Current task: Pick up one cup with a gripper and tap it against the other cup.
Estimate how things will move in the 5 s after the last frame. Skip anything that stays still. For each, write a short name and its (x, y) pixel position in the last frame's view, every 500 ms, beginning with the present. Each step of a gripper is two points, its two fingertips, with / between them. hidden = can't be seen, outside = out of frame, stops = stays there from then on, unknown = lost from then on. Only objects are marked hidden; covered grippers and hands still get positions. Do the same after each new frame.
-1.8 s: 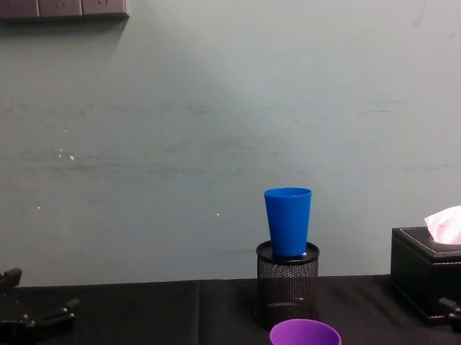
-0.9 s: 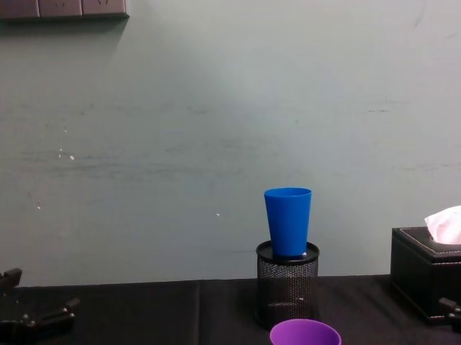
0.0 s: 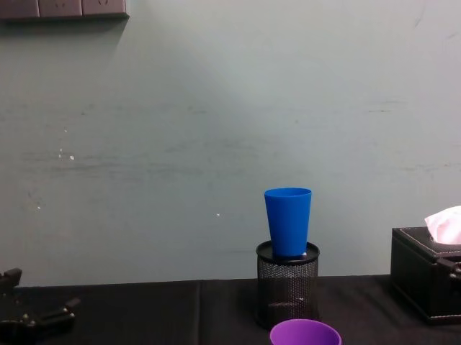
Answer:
purple plastic cup: (305, 344) (305, 344) (305, 344) (305, 344) (305, 344) (305, 344) (306, 344) (307, 344) (308, 322) (309, 293) (309, 269)
robot's right gripper: (440, 266)/outside (384, 329)/(424, 290) outside/(390, 325) outside/(356, 333) outside/(338, 330) outside/(321, 330) outside/(312, 326) outside/(308, 328) outside/(306, 329) (283, 285)/(311, 262) (279, 247)/(306, 226)

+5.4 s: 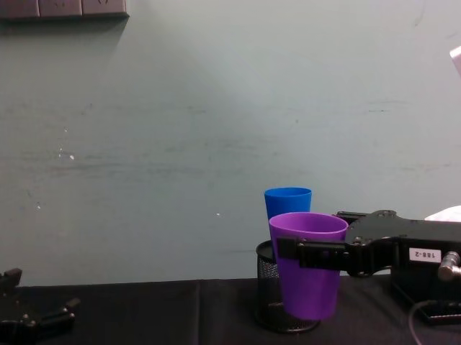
purple plastic cup: (308, 265) (308, 267) (308, 267) (308, 267) (308, 267) (308, 267) (308, 267) (303, 267) (297, 268) (297, 255) (297, 242)
robot's right gripper: (280, 245)/(306, 224) (280, 246)/(306, 225) (279, 247)/(306, 225) (279, 247)/(306, 225) (279, 247)/(306, 225) (279, 247)/(306, 225) (279, 247)/(306, 225) (279, 247)/(306, 225) (270, 251)/(297, 231) (274, 227)/(302, 212) (274, 222)/(302, 208)

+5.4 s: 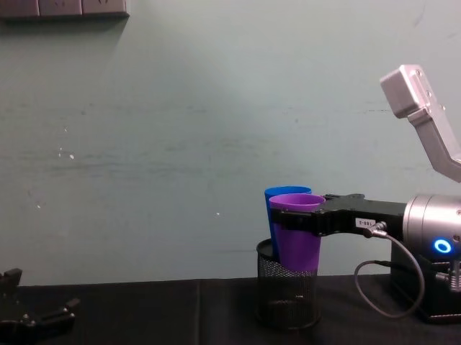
purple plastic cup: (297, 231) (295, 227) (292, 222) (292, 220) stops
robot's right gripper: (274, 214)/(302, 202) (271, 209)/(299, 198) (270, 205)/(297, 194) (270, 200)/(298, 190) stops

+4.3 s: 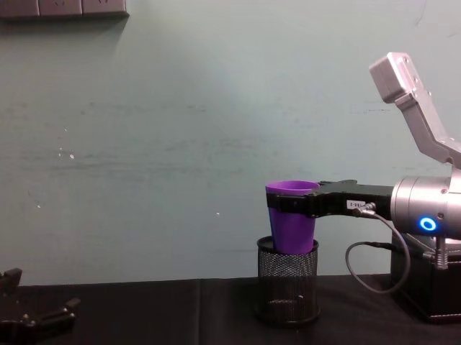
purple plastic cup: (292, 216) (292, 216) (292, 216) (292, 216) (292, 216) (292, 216) (292, 216) (292, 216) (292, 216) (292, 229) (292, 250)
robot's right gripper: (270, 199)/(297, 189) (270, 199)/(297, 189) (270, 199)/(297, 189) (270, 199)/(297, 189) (270, 199)/(297, 189) (270, 199)/(297, 189) (270, 199)/(297, 189) (270, 199)/(297, 189) (270, 199)/(297, 189) (260, 200)/(287, 189) (254, 217)/(284, 203)

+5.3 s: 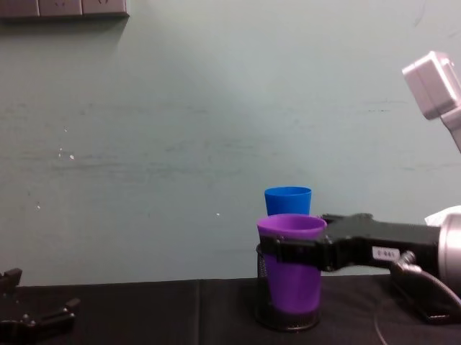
purple plastic cup: (292, 262) (310, 304) (316, 331) (319, 344) (321, 344) stops
robot's right gripper: (264, 245)/(294, 227) (283, 283)/(314, 261) (287, 315)/(319, 291) (291, 331)/(324, 307) (293, 344)/(325, 320) outside/(327, 325) outside/(333, 320) outside/(333, 319) (291, 294)/(337, 266) (345, 246)/(400, 228) (387, 273)/(448, 256)

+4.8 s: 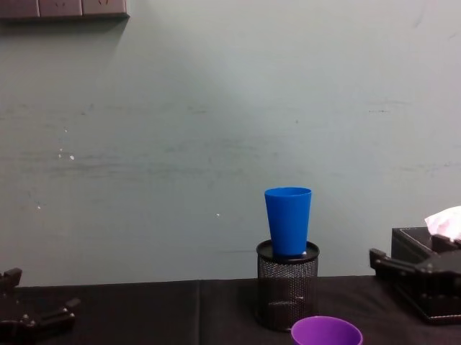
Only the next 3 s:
robot's right gripper: (373, 258)/(432, 241) (394, 281)/(455, 264) stops

